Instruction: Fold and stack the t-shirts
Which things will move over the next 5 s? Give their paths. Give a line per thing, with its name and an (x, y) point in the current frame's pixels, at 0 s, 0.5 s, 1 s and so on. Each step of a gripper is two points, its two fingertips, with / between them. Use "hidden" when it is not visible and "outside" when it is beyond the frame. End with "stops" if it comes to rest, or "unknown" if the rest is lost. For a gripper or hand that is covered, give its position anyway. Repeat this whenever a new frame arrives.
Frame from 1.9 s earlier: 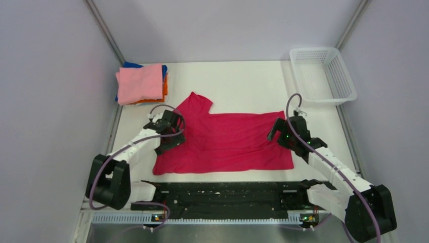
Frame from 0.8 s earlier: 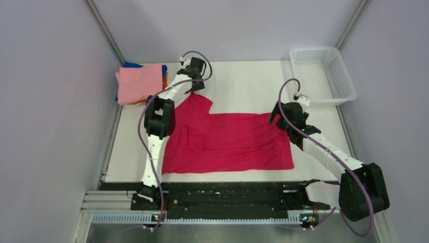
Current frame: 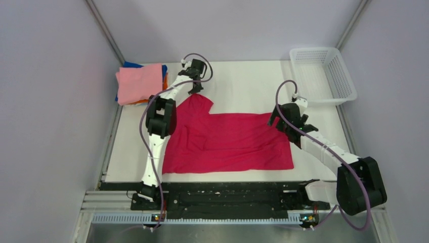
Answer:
crimson t-shirt: (221, 141) (221, 141) (221, 142) (221, 142) (221, 142) (221, 142) (223, 144) (223, 148) stops
robot's left gripper: (194, 93)/(194, 93) (191, 97)/(191, 97) (190, 105)/(190, 105) (189, 106)/(189, 106) (188, 106)/(188, 106) (186, 107)/(186, 107) (183, 120)/(183, 120) (175, 133)/(175, 133) (174, 148)/(174, 148) (172, 161)/(172, 161) (166, 172)/(178, 167)
robot's right gripper: (272, 120)/(290, 127) (278, 107)/(293, 113) (280, 110)/(289, 113) (281, 111)/(286, 113) (281, 112)/(283, 112) (282, 114)/(282, 114) (284, 117)/(284, 117) (287, 122)/(287, 122) (286, 122)/(286, 122) (287, 124)/(287, 124) (283, 135)/(299, 142)

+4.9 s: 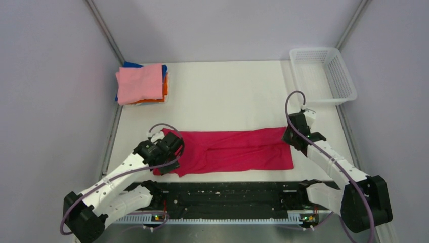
crimson t-shirt: (223, 151) (223, 151) (223, 147) (234, 128) (234, 121) (229, 121) (226, 121) (226, 121) (226, 121) (226, 121) (227, 126)
robot's left gripper: (169, 170)/(175, 168) (172, 158)/(190, 149) (179, 144)/(194, 133) (210, 92)/(219, 80) (232, 78)/(235, 65) (231, 77)/(236, 64) (218, 69)/(228, 58) (205, 113)/(221, 106) (195, 163)/(208, 160) (204, 171)/(207, 170) (206, 176)/(206, 176)
robot's right gripper: (286, 136)/(294, 140) (274, 124)/(291, 131) (260, 136)/(276, 142) (252, 146)/(268, 149) (228, 168)/(241, 165) (216, 170)/(229, 165) (219, 176)/(229, 167) (237, 163)/(252, 160) (240, 173)/(249, 172) (242, 173)/(248, 173) (246, 177)/(246, 177)

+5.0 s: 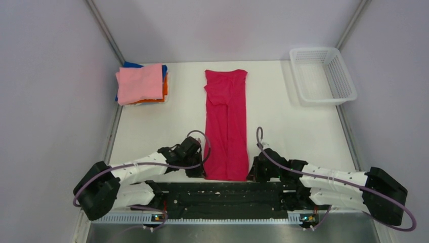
crimson t-shirt: (227, 126) (226, 126) (226, 115) (226, 109) (226, 106) stops
robot's left gripper: (206, 176)/(206, 176) (209, 175)/(209, 175) (213, 142)/(213, 142) (209, 118)/(209, 118) (207, 109)/(207, 109) (209, 106)/(209, 106) (202, 108)/(216, 101) (195, 121)/(210, 113) (187, 137)/(202, 129) (190, 140)/(205, 132) (198, 136)/(209, 130)
robot's right gripper: (246, 177)/(247, 177) (244, 177)/(244, 177) (243, 141)/(243, 141) (244, 121)/(244, 121) (242, 113)/(242, 113) (244, 109)/(244, 109) (239, 102)/(250, 104) (235, 110)/(249, 111) (207, 114)/(220, 111) (209, 99)/(222, 100) (218, 97)/(233, 98)

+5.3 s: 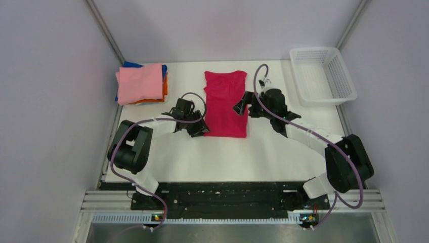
crimson t-shirt: (225, 105) (225, 105) (225, 106) (224, 111) (220, 123) stops
robot's left gripper: (204, 135)/(210, 131) (208, 134)/(208, 134) (209, 134)/(209, 134) (205, 140)/(205, 140) (194, 138)/(194, 138) (191, 126)/(191, 126) (198, 111)/(198, 111) (202, 105)/(202, 105) (201, 106)/(205, 104) (198, 106)/(212, 100) (209, 109)/(222, 103)
robot's right gripper: (233, 107)/(248, 108) (245, 129)/(258, 132) (242, 136)/(247, 137) (242, 141)/(242, 141) (236, 139)/(236, 139) (237, 131)/(237, 131) (242, 121)/(242, 121) (243, 114)/(243, 114) (241, 109)/(244, 111) (241, 105)/(251, 108) (232, 108)/(242, 111)

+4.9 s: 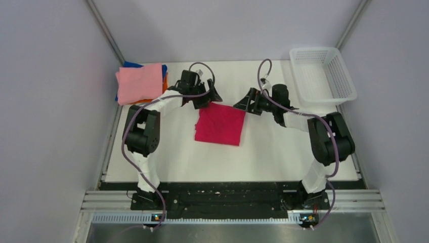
crimson t-shirt: (220, 124) (221, 124) (221, 124) (221, 124) (221, 124) (204, 112) (183, 91) (167, 76) (158, 74) (149, 81) (147, 82)
robot's left gripper: (209, 106)/(221, 100) (206, 109)/(219, 103) (197, 110)/(212, 105) (194, 124)/(208, 120) (207, 122)/(207, 122) (190, 102)/(190, 102) (175, 83)/(175, 83) (162, 62)/(162, 62) (145, 60)/(145, 60) (133, 70)/(133, 70) (128, 73)/(128, 73)
robot's right gripper: (234, 106)/(243, 109) (232, 107)/(242, 111) (247, 97)/(261, 99) (267, 119)/(282, 124) (268, 120)/(284, 125) (266, 122)/(282, 126) (266, 122)/(281, 126) (265, 122)/(281, 127) (264, 123)/(280, 128) stops

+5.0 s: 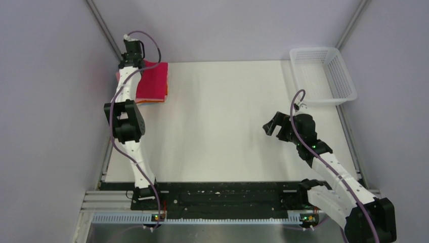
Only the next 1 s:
robot's left gripper: (128, 73)/(128, 73) (113, 75)/(130, 73) (124, 68)/(142, 60)

